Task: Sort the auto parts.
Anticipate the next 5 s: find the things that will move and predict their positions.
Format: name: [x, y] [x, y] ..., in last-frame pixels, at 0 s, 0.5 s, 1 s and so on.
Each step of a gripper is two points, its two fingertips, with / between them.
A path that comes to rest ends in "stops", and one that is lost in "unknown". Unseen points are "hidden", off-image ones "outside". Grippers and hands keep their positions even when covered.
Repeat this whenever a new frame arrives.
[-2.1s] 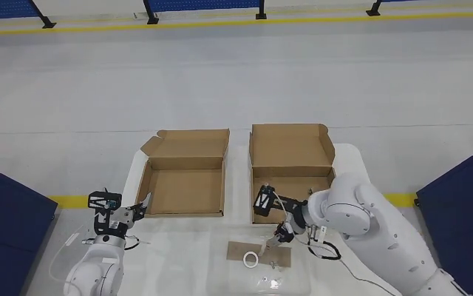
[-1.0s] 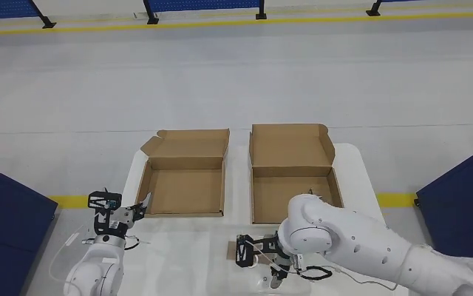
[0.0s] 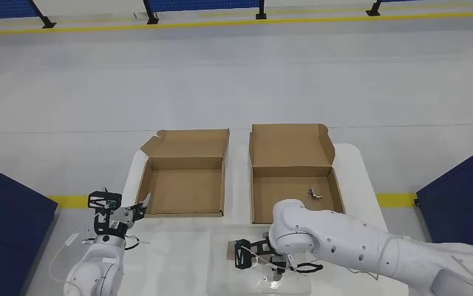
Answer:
robot's right gripper: [276, 283]/[271, 234] [272, 282]/[264, 234] [271, 285]/[260, 238] [271, 285]/[259, 239] [271, 287]/[257, 240] [274, 283]/[259, 238] [275, 281]/[259, 236] [275, 278]/[259, 234] [276, 278]/[260, 238] [271, 272]/[262, 248] [273, 268]/[266, 251]

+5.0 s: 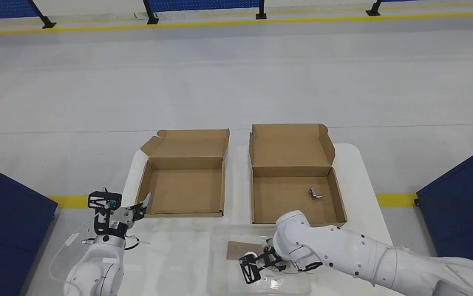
robot's right gripper: [273, 268]/[266, 251] [274, 267]/[269, 254] [273, 266]/[269, 255] [272, 265]/[269, 257] [270, 261]/[270, 260] [270, 258]/[269, 257] [272, 256]/[272, 255] [270, 250]/[270, 250] [276, 254]/[276, 254] [276, 266]/[269, 242] [278, 272]/[264, 231]

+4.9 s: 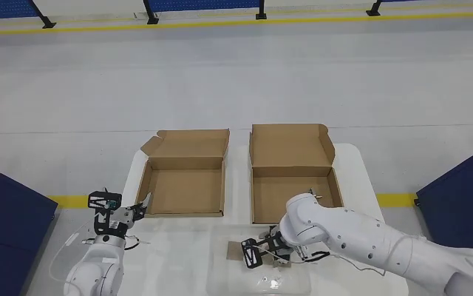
robot's right gripper: [276, 269]/[265, 234] [276, 279]/[260, 235] [264, 265]/[257, 247] [260, 261]/[256, 248] [261, 261]/[256, 245] [262, 262]/[256, 246] [261, 261]/[256, 248] [258, 253]/[257, 251] [257, 250]/[256, 247] [254, 246]/[253, 244] [257, 245]/[257, 242]

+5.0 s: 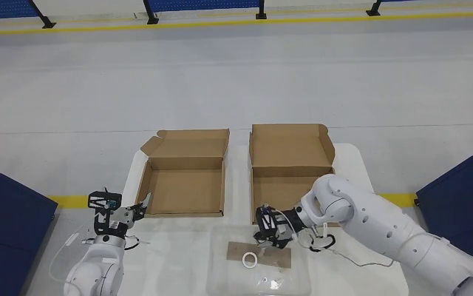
small metal fitting: hidden hidden hidden hidden [286, 202] [303, 195] [318, 191] [335, 180] [354, 164] [359, 162] [349, 173]
robot's right gripper: [257, 245]/[257, 242] [258, 247]/[258, 245] [281, 220]/[280, 217] [286, 209]/[286, 207] [286, 209]/[285, 207] [296, 195]/[293, 192] [322, 190]/[318, 188] [347, 184]/[341, 182] [352, 169]/[345, 168] [375, 158]/[367, 158] [341, 177]/[335, 176]

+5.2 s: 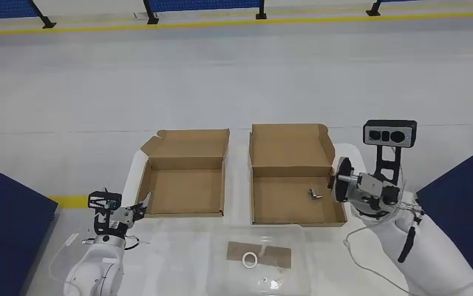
small metal fitting: [345, 178] [350, 181] [355, 183] [362, 182] [362, 181] [350, 182] [338, 187] [327, 188] hidden hidden hidden
robot's right gripper: [352, 179]/[345, 178] [372, 192]/[364, 191] [361, 186]/[353, 185] [375, 183]/[368, 182] [371, 182]/[363, 180] [353, 183]/[348, 181] [342, 188]/[338, 187] [327, 190]/[328, 188] [326, 195]/[327, 193] [314, 194]/[316, 193] [304, 203]/[306, 202]

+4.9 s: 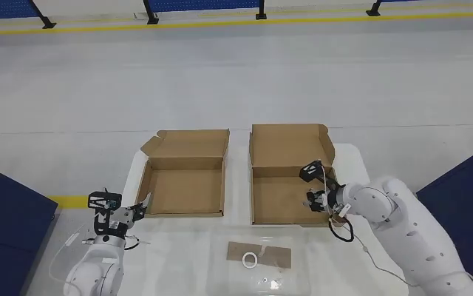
robot's right gripper: [304, 203]/[306, 202] [304, 200]/[306, 199] [293, 190]/[294, 189] [287, 192]/[292, 190] [280, 192]/[297, 183] [274, 194]/[305, 175] [268, 196]/[295, 171] [267, 223]/[282, 184] [255, 255]/[260, 205] [264, 280]/[262, 228] [265, 282]/[262, 231]

